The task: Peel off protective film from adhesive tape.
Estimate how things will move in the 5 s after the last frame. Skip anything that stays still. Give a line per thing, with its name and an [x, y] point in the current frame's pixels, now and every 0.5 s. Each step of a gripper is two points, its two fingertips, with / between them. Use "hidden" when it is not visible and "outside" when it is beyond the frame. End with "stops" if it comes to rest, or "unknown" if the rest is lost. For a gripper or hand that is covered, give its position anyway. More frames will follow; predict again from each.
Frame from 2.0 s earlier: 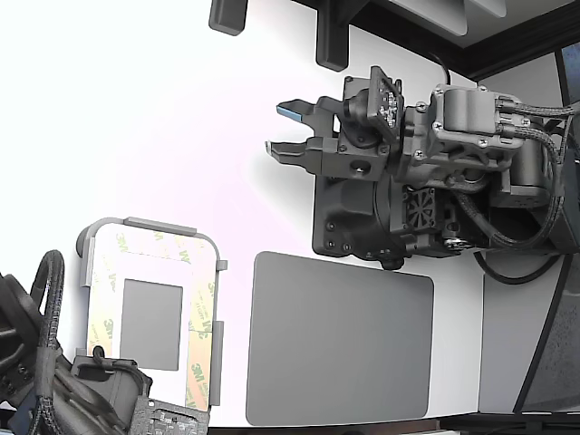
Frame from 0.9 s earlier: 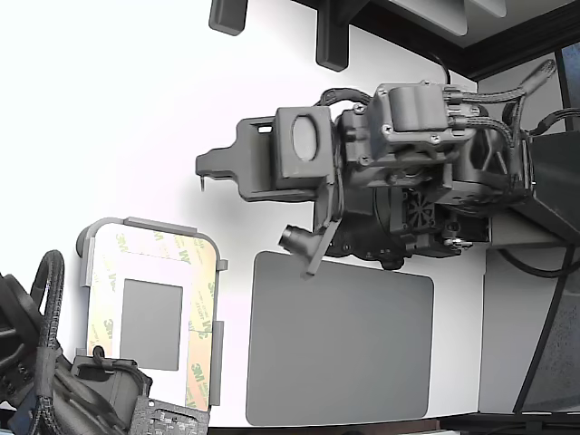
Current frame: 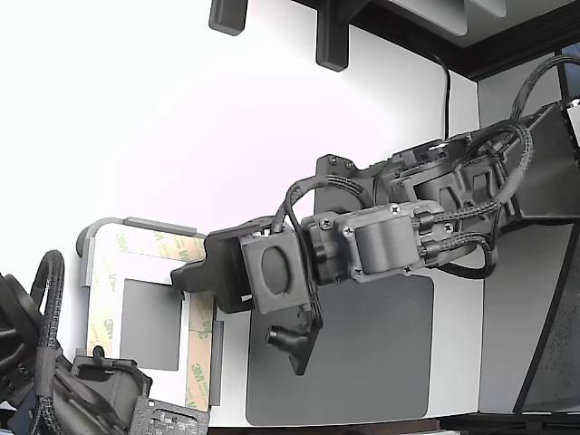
right gripper: [176, 282]/[172, 278] [173, 322]/[169, 317] [169, 349]/[165, 344] [170, 365]/[166, 362] [168, 372]/[164, 368] [167, 379]/[163, 375] [167, 385]/[162, 381] stops

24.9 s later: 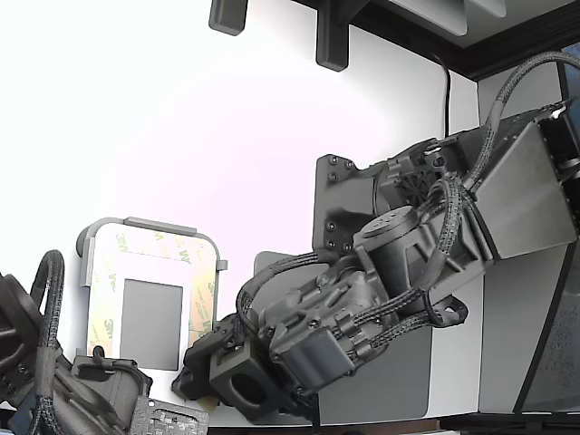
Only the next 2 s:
right gripper: [177, 390]/[172, 386] [179, 368]/[175, 364] [182, 346]/[177, 342] [220, 252]/[224, 232] [268, 139]/[282, 101]

